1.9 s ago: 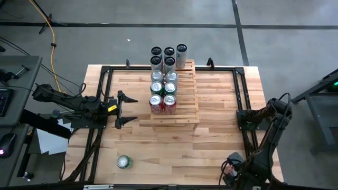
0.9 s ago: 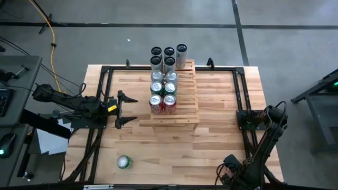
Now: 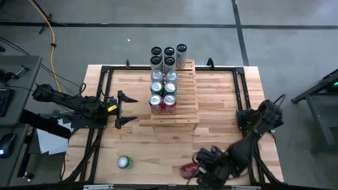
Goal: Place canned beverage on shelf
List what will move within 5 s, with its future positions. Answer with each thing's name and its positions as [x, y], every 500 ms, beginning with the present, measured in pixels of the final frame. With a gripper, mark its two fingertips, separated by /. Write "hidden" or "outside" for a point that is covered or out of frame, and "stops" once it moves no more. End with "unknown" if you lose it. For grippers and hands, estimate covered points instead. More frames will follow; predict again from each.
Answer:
red soda can: [192, 170] [185, 126] [183, 114] [191, 98] [190, 100] [189, 103] [191, 106] [202, 107] [213, 108] [221, 107] [221, 106]
robot's right gripper: [198, 175]/[203, 164] [192, 132]/[197, 121] [189, 119]/[193, 108] [195, 101]/[200, 91] [210, 105]/[216, 97] [198, 110]/[203, 100] [192, 109]/[196, 98] [191, 111]/[197, 97] [192, 107]/[198, 92] [197, 92]/[207, 80] [213, 86]/[227, 80]

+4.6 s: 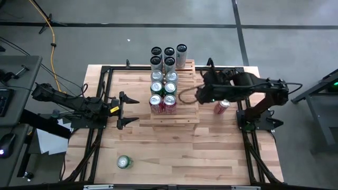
red soda can: [221, 107] [221, 106] [221, 106] [221, 106] [221, 106] [213, 101] [192, 107] [162, 126] [150, 129] [148, 127] [146, 129]
robot's left gripper: [139, 103]/[139, 118] [139, 103]/[139, 118] [139, 101]/[139, 116] [139, 102]/[139, 117] [139, 102]/[139, 117] [140, 106]/[138, 121] [139, 105]/[136, 121] [143, 116]/[135, 132] [143, 118]/[136, 136] [151, 123]/[144, 142] [151, 121]/[146, 138]
robot's right gripper: [197, 87]/[210, 77] [219, 87]/[234, 83] [219, 97]/[232, 96] [216, 103]/[229, 102] [218, 108]/[228, 105] [211, 104]/[220, 99] [192, 108]/[202, 101] [164, 138]/[168, 124] [154, 135]/[157, 121] [151, 133]/[153, 119] [150, 134]/[152, 121]

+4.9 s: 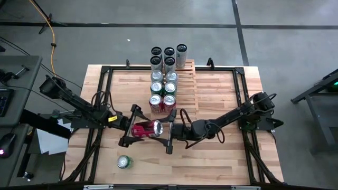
red soda can: [147, 129] [143, 130] [139, 131] [142, 137] [153, 144] [157, 146] [162, 144] [167, 142] [182, 143] [189, 132] [189, 118]
robot's left gripper: [151, 121]/[145, 140] [151, 120]/[148, 134] [145, 121]/[142, 135] [144, 128]/[142, 141] [156, 138]/[152, 149] [161, 140]/[156, 150] [160, 141]/[155, 151] [152, 135]/[147, 150] [139, 128]/[138, 144] [133, 113]/[133, 131] [137, 107]/[139, 124]
robot's right gripper: [150, 135]/[152, 121] [150, 134]/[152, 120] [153, 139]/[155, 122] [159, 146]/[161, 130] [160, 150]/[161, 135] [159, 152]/[159, 138] [157, 152]/[157, 140] [167, 149]/[168, 137] [186, 153]/[189, 142] [187, 140]/[192, 129] [192, 117]/[195, 105]

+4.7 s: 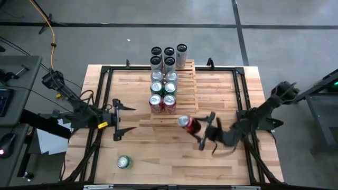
red soda can: [190, 125] [189, 113] [188, 104] [186, 103] [185, 102] [185, 101] [186, 102] [190, 104] [190, 105] stops
robot's left gripper: [136, 110]/[136, 127] [138, 106]/[139, 122] [140, 104]/[142, 120] [143, 102]/[144, 118] stops
robot's right gripper: [187, 131]/[191, 120] [189, 114]/[192, 103] [185, 110]/[188, 100] [184, 110]/[186, 100] [182, 109]/[185, 99] [182, 108]/[185, 98] [181, 110]/[184, 99] [181, 111]/[184, 99] [183, 110]/[186, 98] [187, 113]/[189, 101] [188, 111]/[190, 99]

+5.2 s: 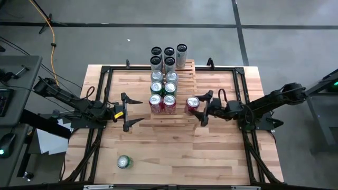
red soda can: [192, 106] [191, 105] [187, 105] [186, 105] stops
robot's left gripper: [143, 103]/[144, 118] [143, 103]/[144, 118] [143, 103]/[144, 118] [143, 103]/[144, 118] [143, 103]/[144, 118] [143, 103]/[144, 118] [143, 103]/[144, 118] [142, 100]/[144, 114] [140, 99]/[142, 113] [139, 99]/[142, 113] [138, 96]/[142, 110]
robot's right gripper: [188, 109]/[191, 97] [189, 107]/[191, 97] [184, 107]/[187, 97] [181, 109]/[184, 98] [181, 109]/[183, 98] [180, 107]/[183, 96] [180, 108]/[184, 95] [183, 106]/[186, 93] [192, 102]/[195, 88] [195, 102]/[200, 90] [201, 95]/[210, 88]

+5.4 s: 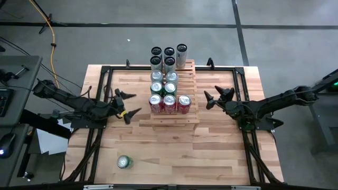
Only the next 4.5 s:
green soda can: [125, 162] [125, 162] [125, 163] [126, 164] [126, 164] [126, 164] [126, 163] [127, 164] [130, 167] [161, 112]
robot's left gripper: [136, 94]/[141, 107] [131, 121]/[130, 133] [125, 148]/[122, 164] [124, 149]/[122, 164] [125, 152]/[123, 169] [125, 155]/[124, 171] [125, 155]/[124, 170] [128, 154]/[127, 168] [131, 160]/[127, 173] [155, 110]/[156, 124]
robot's right gripper: [205, 91]/[214, 86] [203, 93]/[212, 88] [203, 94]/[212, 89] [203, 94]/[212, 89] [203, 94]/[212, 89] [203, 94]/[212, 89] [203, 94]/[212, 89] [203, 95]/[212, 90] [201, 95]/[210, 90] [200, 97]/[208, 91]

